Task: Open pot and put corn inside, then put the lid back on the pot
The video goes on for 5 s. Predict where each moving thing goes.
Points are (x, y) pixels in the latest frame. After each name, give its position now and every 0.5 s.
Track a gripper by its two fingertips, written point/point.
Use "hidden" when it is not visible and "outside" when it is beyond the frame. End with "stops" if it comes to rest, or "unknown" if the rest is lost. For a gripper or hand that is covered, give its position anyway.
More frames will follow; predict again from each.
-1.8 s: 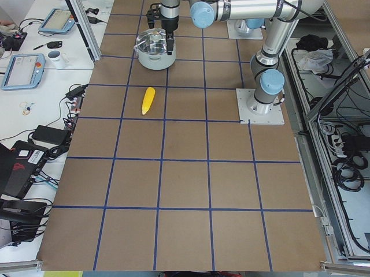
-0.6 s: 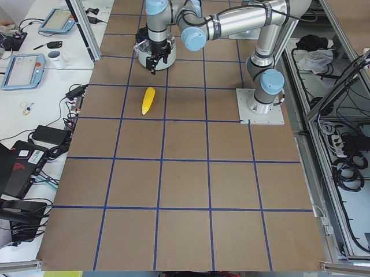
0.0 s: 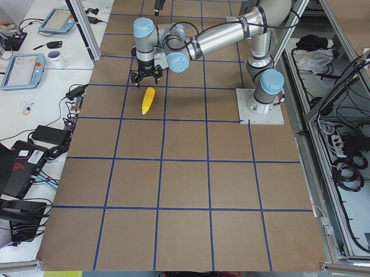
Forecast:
yellow corn cob: (149, 100) (149, 100) (149, 100) (149, 100) (149, 100) (149, 99) (149, 96) (150, 93) (154, 74) (156, 56) (157, 42)
glass pot lid: (155, 41) (155, 41) (155, 41) (155, 41) (155, 41) (155, 40) (159, 34) (162, 27) hidden hidden hidden
robot's left gripper: (140, 88)/(156, 84) (141, 98)/(157, 95) (142, 101)/(158, 98) (140, 102)/(156, 100) (139, 103)/(154, 102) (143, 104)/(158, 103) (146, 107)/(156, 106) (146, 100)/(153, 100) (151, 81)/(157, 81) (155, 55)/(160, 56) (153, 45)/(158, 46)
robot's right gripper: (156, 16)/(160, 11) (151, 35)/(156, 28) (152, 39)/(156, 30) (154, 40)/(156, 31) (153, 40)/(154, 31) (153, 40)/(154, 33) (153, 39)/(154, 34) (157, 29)/(158, 24) (171, 10)/(171, 6) outside outside

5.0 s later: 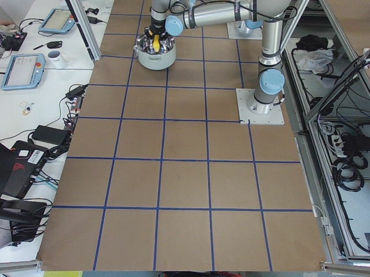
robot's left gripper: (153, 45)/(158, 46) (150, 42)/(155, 43) (151, 45)/(155, 46) (147, 46)/(157, 47) (151, 40)/(161, 40) (157, 41)/(167, 37) (159, 50)/(164, 40) (160, 54)/(164, 43) (161, 55)/(163, 44) stops
robot's right gripper: outside outside outside outside outside outside outside outside outside (155, 19)/(157, 14) (152, 32)/(154, 28)

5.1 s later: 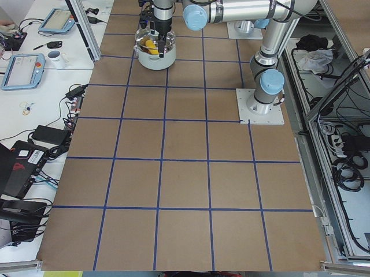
robot's right gripper: (152, 34)/(154, 30) (153, 38)/(155, 33) (153, 39)/(155, 34) (153, 39)/(155, 34) (152, 39)/(154, 35) (152, 40)/(154, 35) (152, 40)/(156, 32) (152, 34)/(155, 26) (162, 15)/(164, 7) outside outside

